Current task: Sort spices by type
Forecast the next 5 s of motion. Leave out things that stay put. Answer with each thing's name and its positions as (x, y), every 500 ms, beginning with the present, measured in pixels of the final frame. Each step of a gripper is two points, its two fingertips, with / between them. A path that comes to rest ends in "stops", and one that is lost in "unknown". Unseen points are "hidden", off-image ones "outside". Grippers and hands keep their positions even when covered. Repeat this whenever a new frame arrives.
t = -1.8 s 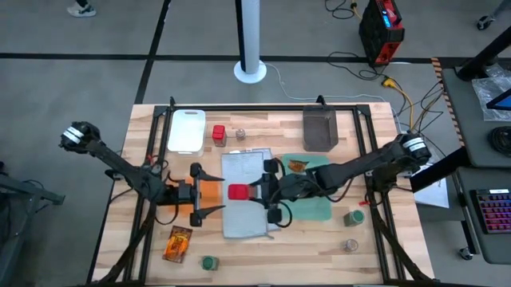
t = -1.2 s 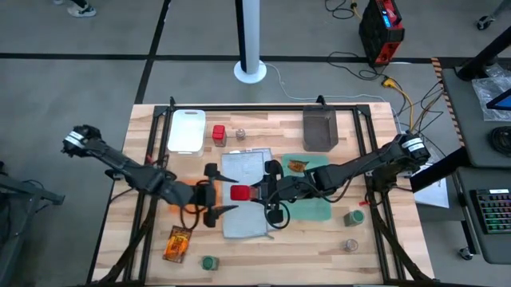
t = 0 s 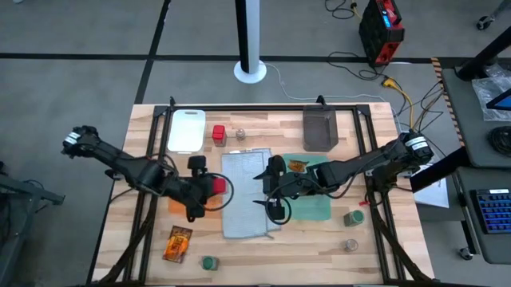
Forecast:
red-lidded spice jar: (216, 187) (195, 191) (196, 190) (202, 191) stops
robot's left gripper: (216, 180)/(216, 192) (195, 185)/(195, 196) (197, 184)/(197, 195) (202, 186)/(203, 196) (205, 187)/(205, 197) (205, 186)/(205, 197) (205, 182)/(206, 197) (207, 180)/(207, 196) (212, 160)/(217, 175) (212, 159)/(217, 175) (223, 164)/(225, 180)
robot's right gripper: (253, 200)/(253, 180) (254, 197)/(254, 180) (254, 196)/(254, 181) (254, 196)/(254, 180) (254, 196)/(254, 181) (254, 197)/(254, 180) (254, 197)/(254, 179) (259, 192)/(260, 176) (282, 185)/(285, 175) (295, 192)/(300, 185) (333, 211)/(345, 202)

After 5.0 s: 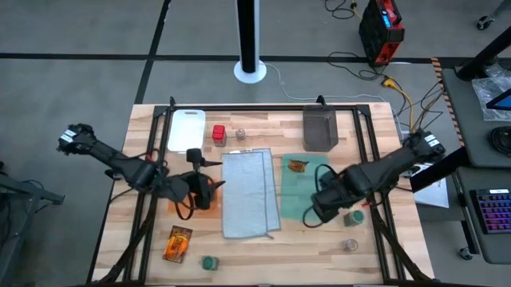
green-lidded spice jar: (354, 218) hidden hidden hidden hidden hidden (308, 210) hidden hidden hidden hidden
robot's left gripper: (223, 164)/(225, 180) (225, 158)/(227, 174) (225, 158)/(227, 174) (226, 156)/(228, 172) (226, 156)/(229, 172) (234, 170)/(233, 187) (240, 191)/(235, 208) (253, 204)/(247, 221) (261, 200)/(256, 217) (261, 201)/(256, 216) (260, 201)/(257, 211)
robot's right gripper: (333, 211)/(345, 202) (347, 219)/(365, 213) (346, 220)/(364, 215) (348, 219)/(366, 215) (348, 220)/(360, 217) (353, 219)/(362, 215) (315, 224)/(315, 213) (278, 226)/(270, 218) (271, 216)/(262, 213) (267, 212)/(258, 210) (266, 209)/(256, 204)

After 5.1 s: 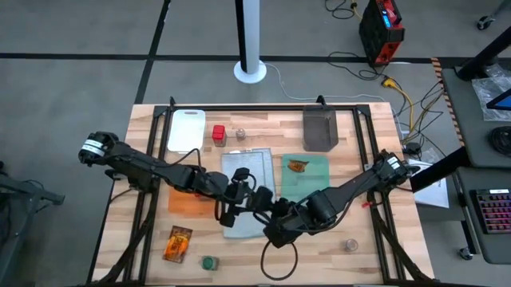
green-lidded spice jar: hidden hidden (251, 191) (247, 191) (248, 185) (250, 180) (249, 181) (254, 172) (281, 129) (293, 135) (306, 140)
robot's left gripper: (261, 198)/(258, 208) (259, 186)/(257, 197) (253, 189)/(251, 200) (251, 185)/(251, 196) (252, 179)/(252, 191) (252, 174)/(253, 185) (252, 174)/(253, 186) (250, 166)/(253, 185) (247, 160)/(253, 184) (243, 154)/(250, 177) (239, 149)/(249, 170)
robot's right gripper: (266, 206)/(255, 198) (283, 189)/(283, 170) (270, 192)/(273, 177) (257, 202)/(260, 184) (252, 199)/(254, 174) (242, 194)/(243, 169) (242, 186)/(242, 173) (245, 179)/(246, 166) (272, 126)/(277, 116) (314, 103)/(324, 102) (314, 108)/(323, 109)

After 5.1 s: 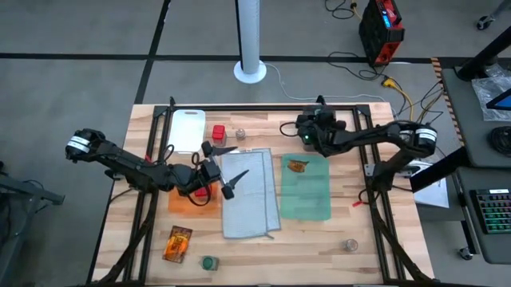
green-lidded spice jar: (308, 141) (307, 141) (308, 141) (308, 141) (308, 141) hidden (319, 122) (320, 122) (320, 122) (320, 120) hidden
robot's right gripper: (314, 109)/(323, 110) (316, 110)/(325, 111) (317, 108)/(326, 110) (316, 108)/(327, 110) (316, 108)/(327, 109) (305, 104)/(313, 102) (309, 113)/(309, 113) (314, 113)/(314, 113) (315, 114)/(315, 114) (312, 110)/(312, 110) (314, 115)/(314, 115)

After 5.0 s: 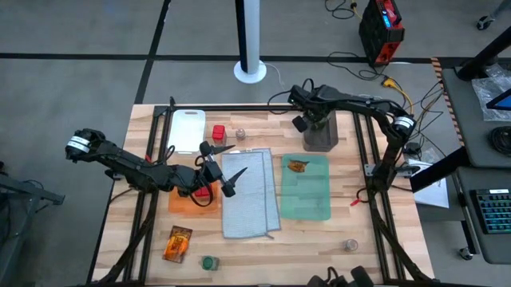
orange and brown spice packet: (177, 244) (177, 244) (177, 244) (177, 244) (177, 244) (177, 244) (177, 244) (177, 244) (177, 243) (180, 241) (191, 236)
robot's left gripper: (236, 146)/(247, 166) (236, 146)/(247, 166) (235, 148)/(246, 169) (237, 179)/(241, 201) (201, 214)/(203, 238) (164, 226)/(178, 244) (167, 236)/(181, 253) (169, 241)/(183, 257) (169, 246)/(182, 261) (175, 251)/(182, 259) (178, 253)/(178, 254)
robot's right gripper: (314, 115)/(314, 115) (317, 110)/(317, 110) (314, 108)/(314, 108) (291, 141)/(291, 141) (287, 154)/(287, 154) (282, 161)/(282, 161) (282, 169)/(282, 169) (280, 172)/(281, 172) stops

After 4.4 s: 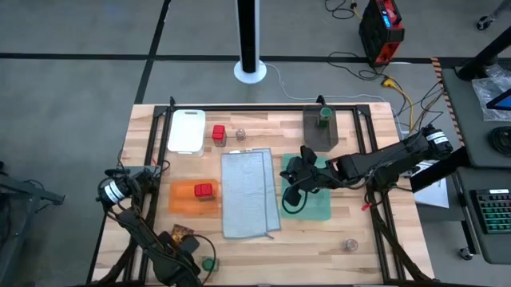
orange and brown spice packet: (178, 242) (189, 237) (200, 231) (212, 226) (230, 216) (241, 207) (249, 207) (257, 206) (273, 214) (282, 226) (287, 227)
robot's left gripper: (172, 250)/(181, 260) (177, 254)/(179, 256) (177, 243)/(177, 244) (210, 235)/(210, 236) (230, 221)/(230, 221) (238, 214)/(238, 215) (247, 217)/(247, 217) (247, 212)/(249, 220) (252, 210)/(254, 222) (273, 217)/(273, 225) (283, 222)/(282, 233)
robot's right gripper: (280, 174)/(280, 174) (280, 174)/(280, 174) (280, 174)/(280, 174) (271, 192)/(271, 191) (261, 202)/(263, 192) (254, 208)/(256, 196) (254, 204)/(255, 198) (259, 198)/(259, 198) (277, 207)/(277, 206) (285, 223)/(285, 223) (287, 224)/(287, 224)

